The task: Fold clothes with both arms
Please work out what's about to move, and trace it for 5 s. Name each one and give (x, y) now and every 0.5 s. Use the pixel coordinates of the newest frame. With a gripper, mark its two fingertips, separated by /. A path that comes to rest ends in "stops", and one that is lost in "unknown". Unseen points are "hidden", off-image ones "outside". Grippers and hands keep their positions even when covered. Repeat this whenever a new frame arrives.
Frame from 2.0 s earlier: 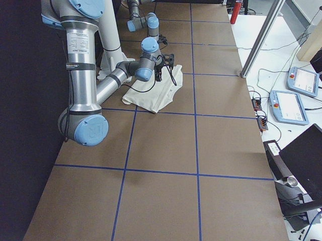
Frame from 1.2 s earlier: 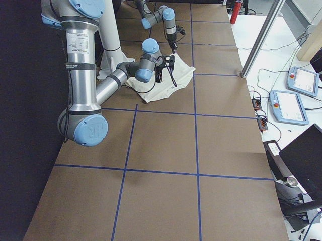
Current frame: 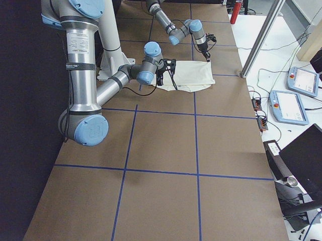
robot's left gripper: (210, 62)/(210, 62) (213, 52)/(216, 55) (197, 38)/(201, 42) (181, 34)/(183, 38) (177, 33)/(179, 37) (177, 33)/(179, 38) (176, 34)/(178, 38) stops
robot's right gripper: (164, 71)/(162, 84) (166, 72)/(165, 84) (165, 70)/(165, 80) (159, 73)/(159, 81) (156, 77)/(157, 84) (156, 81)/(156, 87) (158, 84)/(159, 89) (162, 91)/(163, 97) (167, 82)/(168, 89) (173, 75)/(175, 82) (172, 81)/(174, 88)

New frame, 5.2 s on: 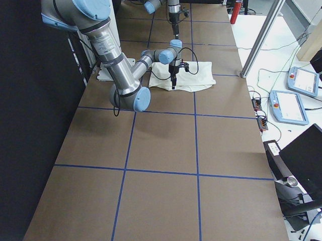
robot's left gripper: (175, 36)/(177, 40) (175, 36)/(177, 40) (174, 37)/(176, 40) (169, 40)/(171, 44) (152, 52)/(155, 57) (152, 58)/(155, 63) (152, 60)/(156, 65) (154, 62)/(155, 64) (155, 62)/(155, 62) stops
robot's right gripper: (172, 83)/(173, 89) (174, 86)/(175, 92) (180, 92)/(182, 99) (181, 78)/(184, 86) (177, 70)/(179, 80) (177, 69)/(178, 79) (177, 69)/(178, 79) (177, 69)/(178, 79) (176, 70)/(176, 80) (168, 71)/(165, 80) (158, 73)/(152, 81)

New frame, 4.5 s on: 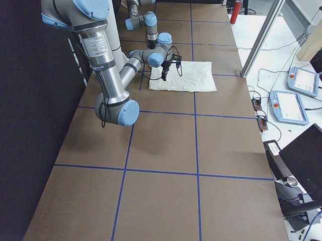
robot's left gripper: (155, 61)/(155, 61) (156, 61)/(156, 61) (156, 61)/(156, 61) (156, 61)/(156, 61) (156, 61)/(156, 61) (156, 61)/(156, 61) (156, 61)/(156, 61) (154, 56)/(154, 56) (145, 51)/(145, 52) (153, 49)/(153, 49) (180, 53)/(180, 54)
robot's right gripper: (168, 71)/(165, 80) (158, 73)/(152, 81) (156, 80)/(149, 87) (155, 82)/(149, 89) (155, 83)/(150, 88) (154, 84)/(151, 86) (154, 83)/(154, 83) (153, 75)/(152, 76) (146, 69)/(145, 70) (158, 70)/(157, 71) (182, 72)/(181, 72)

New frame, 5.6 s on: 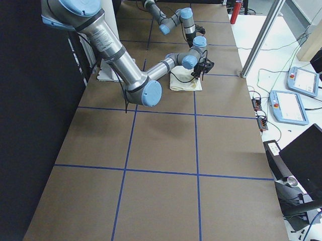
robot's left gripper: (195, 55)/(196, 56) (195, 52)/(199, 56) (186, 55)/(190, 56) (179, 60)/(182, 61) (171, 63)/(174, 64) (168, 57)/(169, 58) (180, 32)/(180, 34) (194, 5)/(191, 10) outside outside outside
robot's right gripper: (198, 77)/(197, 79) (206, 73)/(200, 80) (212, 76)/(207, 86) (215, 81)/(211, 91) (216, 80)/(211, 90) (216, 79)/(212, 90) (215, 91)/(215, 103) (200, 121)/(203, 135) (179, 148)/(183, 165) (177, 151)/(180, 169) (176, 152)/(178, 171)

